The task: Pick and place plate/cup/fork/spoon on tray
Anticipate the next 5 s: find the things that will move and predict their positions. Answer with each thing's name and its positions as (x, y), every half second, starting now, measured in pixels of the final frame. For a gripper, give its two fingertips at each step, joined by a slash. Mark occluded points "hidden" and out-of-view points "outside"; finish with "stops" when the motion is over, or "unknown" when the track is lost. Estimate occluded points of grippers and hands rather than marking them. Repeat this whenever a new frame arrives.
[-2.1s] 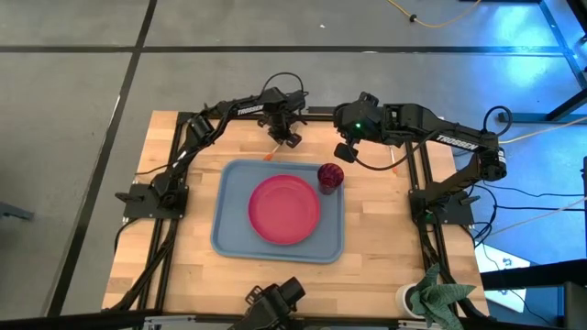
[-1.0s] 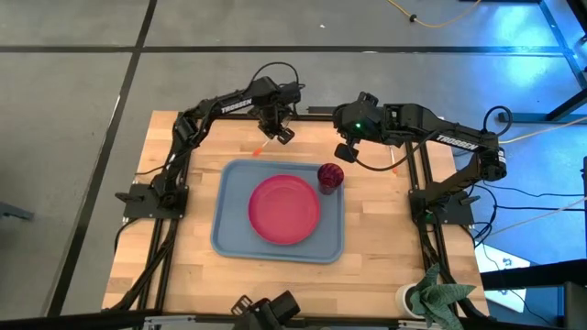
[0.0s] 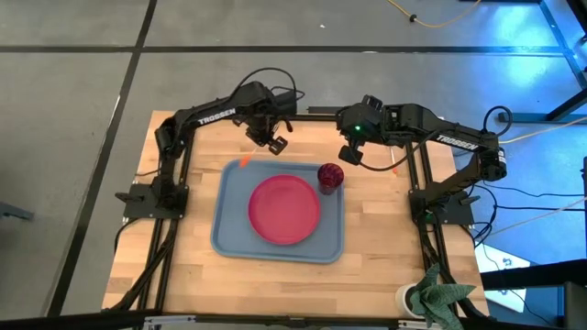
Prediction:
fork with orange handle: (257, 147) (234, 166) (233, 189) (237, 202) (237, 208) (234, 208) stops
robot's left gripper: (260, 145)/(260, 145) (233, 162)/(233, 162) (235, 187)/(235, 187) (241, 203)/(241, 203) (238, 206)/(238, 206) (232, 207)/(232, 207) (231, 206)/(233, 207) (236, 201)/(238, 202) (227, 190)/(229, 191) (221, 174)/(223, 175) (212, 159)/(215, 159)
robot's right gripper: (344, 129)/(346, 126) (343, 129)/(344, 126) (336, 126)/(337, 123) (335, 126)/(337, 123) (335, 126)/(337, 123) (335, 126)/(337, 123) (335, 126)/(337, 123) (336, 126)/(337, 123) (337, 117)/(339, 114) (363, 112)/(365, 109) (386, 112)/(389, 110)

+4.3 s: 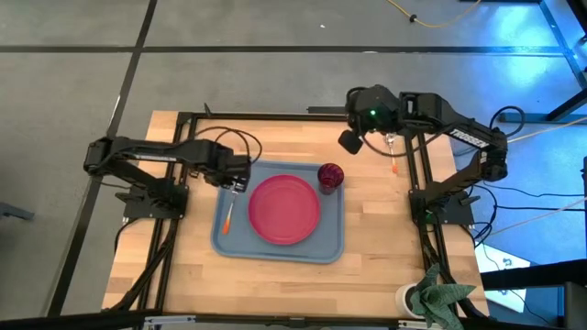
robot's left gripper: (223, 181)/(225, 182) (214, 163)/(217, 164) (212, 157)/(214, 158) (212, 157)/(214, 157) (212, 157)/(215, 157) stops
robot's right gripper: (344, 118)/(346, 115) (380, 110)/(383, 109) (387, 129)/(389, 128) (385, 147)/(388, 146) (385, 150)/(387, 150) (384, 151)/(386, 150) (386, 152)/(391, 151) (386, 155)/(392, 154) (390, 149)/(395, 149) (391, 155)/(396, 154) (391, 156)/(392, 156)

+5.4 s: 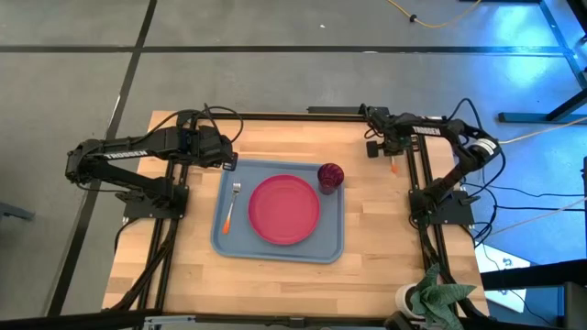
spoon with orange handle: (392, 153) (384, 156) (370, 151) (355, 140) (333, 139) (309, 140) (288, 141) hidden hidden hidden hidden
robot's left gripper: (216, 156)/(219, 156) (217, 156)/(219, 157) (217, 156)/(219, 157) (217, 156)/(219, 157) (216, 157)/(219, 158) (216, 157)/(218, 158) (212, 156)/(214, 158) (206, 150)/(208, 151) (207, 150)/(209, 152) (209, 145)/(211, 147) (219, 145)/(219, 146)
robot's right gripper: (389, 156)/(390, 156) (383, 158)/(383, 158) (371, 156)/(371, 156) (358, 137)/(358, 137) (335, 136)/(335, 136) (309, 138)/(309, 138) (287, 138)/(287, 138) (286, 139)/(286, 139) (281, 140)/(281, 140) stops

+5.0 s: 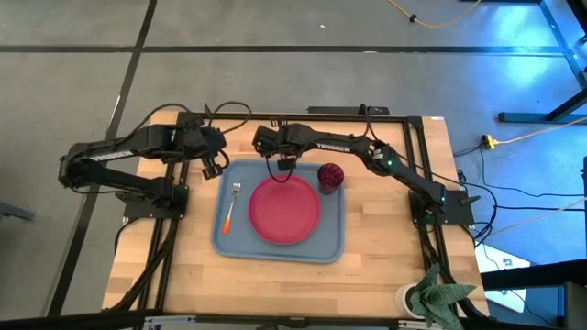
robot's left gripper: (219, 145)/(219, 146) (226, 143)/(227, 146) (233, 142)/(233, 146) (241, 145)/(242, 149) (249, 141)/(248, 144) (250, 141)/(249, 145) (252, 141)/(251, 145) (256, 139)/(255, 142) (253, 136)/(253, 140) (253, 140)/(253, 143) (257, 139)/(257, 142)

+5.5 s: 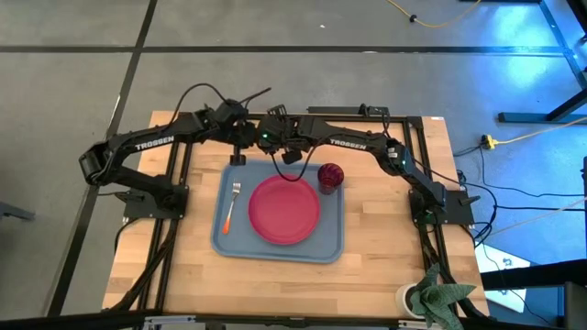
spoon with orange handle: hidden hidden (261, 150) (261, 160) (267, 177) (271, 196) (272, 192) (273, 190) (276, 200) (272, 213) (267, 214)
robot's left gripper: (255, 141)/(255, 141) (249, 146)/(249, 146) (245, 148)/(245, 148) (242, 165)/(242, 165) (243, 177)/(243, 177) (245, 190)/(245, 190) (248, 185)/(248, 185) (247, 181)/(247, 181) (257, 184)/(257, 184) (250, 197)/(250, 197) (249, 192)/(249, 192)
robot's right gripper: (279, 132)/(279, 132) (276, 136)/(276, 136) (278, 133)/(278, 133) (283, 125)/(283, 125) (289, 117)/(289, 117) (294, 114)/(294, 114) (298, 113)/(298, 113) (299, 113)/(299, 113) (298, 113)/(298, 113) (287, 133)/(287, 133) (287, 175)/(287, 175)

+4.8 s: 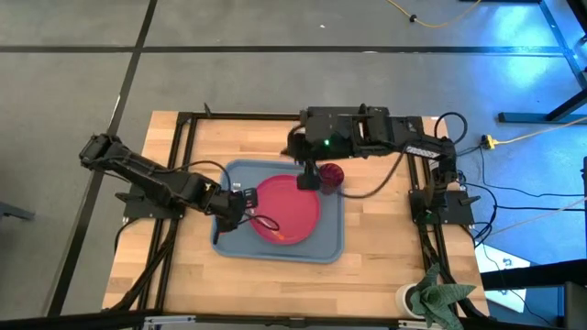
spoon with orange handle: (264, 223) (271, 202) (273, 192) (270, 188) (273, 190) (274, 190) stops
robot's left gripper: (246, 204)/(246, 204) (252, 184)/(252, 184) (251, 173)/(251, 173) (248, 167)/(248, 167) (251, 168)/(251, 168) (254, 167)/(254, 167) (254, 168)/(254, 168) (256, 169)/(256, 169) (257, 169)/(256, 169) (259, 170)/(257, 170) (256, 164)/(255, 164)
robot's right gripper: (282, 153)/(282, 153) (292, 183)/(293, 183) (295, 177)/(296, 173) (280, 192)/(281, 186) (276, 189)/(277, 183) (275, 188)/(277, 183) (273, 192)/(274, 187) (270, 193)/(270, 189) (271, 189)/(271, 189) stops

